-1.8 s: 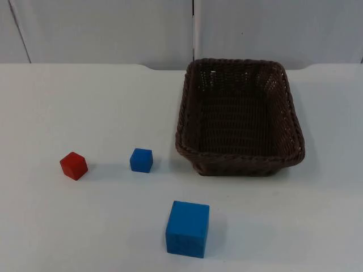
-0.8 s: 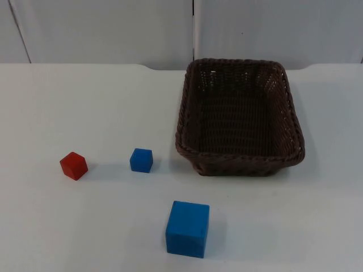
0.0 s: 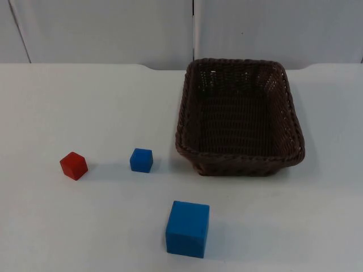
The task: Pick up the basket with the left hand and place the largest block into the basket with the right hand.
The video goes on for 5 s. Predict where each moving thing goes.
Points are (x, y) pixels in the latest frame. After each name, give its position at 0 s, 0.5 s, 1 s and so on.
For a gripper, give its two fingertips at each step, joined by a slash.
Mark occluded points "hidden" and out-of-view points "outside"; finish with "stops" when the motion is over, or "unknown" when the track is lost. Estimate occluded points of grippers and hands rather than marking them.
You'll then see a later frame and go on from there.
brown wicker basket: (239, 116) (239, 116) (239, 116) (239, 116) (239, 116) (239, 116) (239, 116) (239, 116) (239, 116) (240, 122) (251, 79)
left gripper: outside outside outside (26, 17)/(95, 5) (69, 17)/(134, 7) (118, 39)/(176, 30) (153, 68)/(208, 60) (166, 93)/(211, 87) (174, 118)/(207, 114) (186, 133)/(202, 132) (197, 93)/(208, 93)

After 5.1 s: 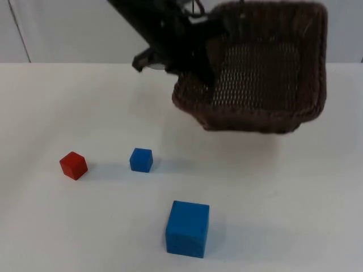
brown wicker basket: (254, 68) (219, 45) (154, 60) (69, 109) (60, 121) (52, 133) (43, 145) (43, 145) (43, 146) (43, 148) (41, 149)
left gripper: (199, 83)/(210, 83) (164, 61)/(175, 60) (95, 79)/(109, 78) (0, 133)/(11, 129) outside outside outside outside outside outside outside
right gripper: outside outside outside outside outside outside outside outside outside (320, 143)/(362, 102) (238, 195)/(272, 147)

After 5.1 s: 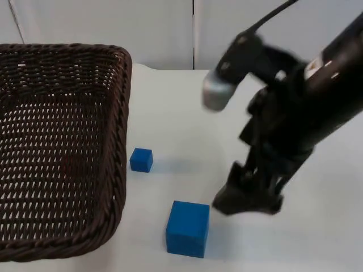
large blue cube: (188, 229) (188, 229) (188, 229) (188, 228) (193, 215) (217, 143) (229, 68) (206, 46) (136, 39) (67, 31) (38, 50)
right gripper: (218, 209)/(250, 159) (202, 253)/(221, 196) (182, 264)/(199, 205) (177, 260)/(192, 207) (185, 233)/(196, 198) (207, 162)/(221, 126) (215, 90)/(233, 53) (191, 67)/(211, 32) (119, 55)/(144, 25) (46, 42)/(77, 18) outside

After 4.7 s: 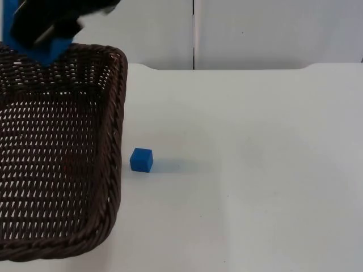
brown wicker basket: (37, 149) (37, 151) (36, 153) (36, 153) (54, 147) (116, 147) (188, 150) (230, 147) (245, 155) (248, 165) (248, 165)
large blue cube: (39, 28) (38, 64) (38, 100) (38, 114) (59, 108) (129, 112) (203, 119) (238, 121) (249, 130) (250, 140) (250, 140)
left gripper: outside outside outside outside (0, 168)/(6, 165) (54, 167)/(64, 165) (132, 163)/(145, 162) (174, 161)/(185, 160) (181, 163)/(207, 158) (163, 142)/(211, 132) (140, 93)/(189, 87)

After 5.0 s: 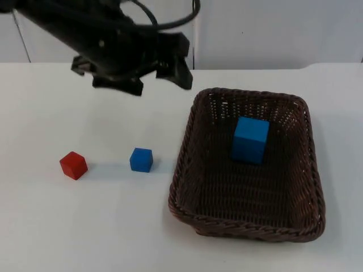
left gripper: (140, 93)/(189, 87) (119, 56)/(177, 53) (89, 24)/(154, 21) (48, 12)/(113, 9) outside outside outside outside outside outside outside

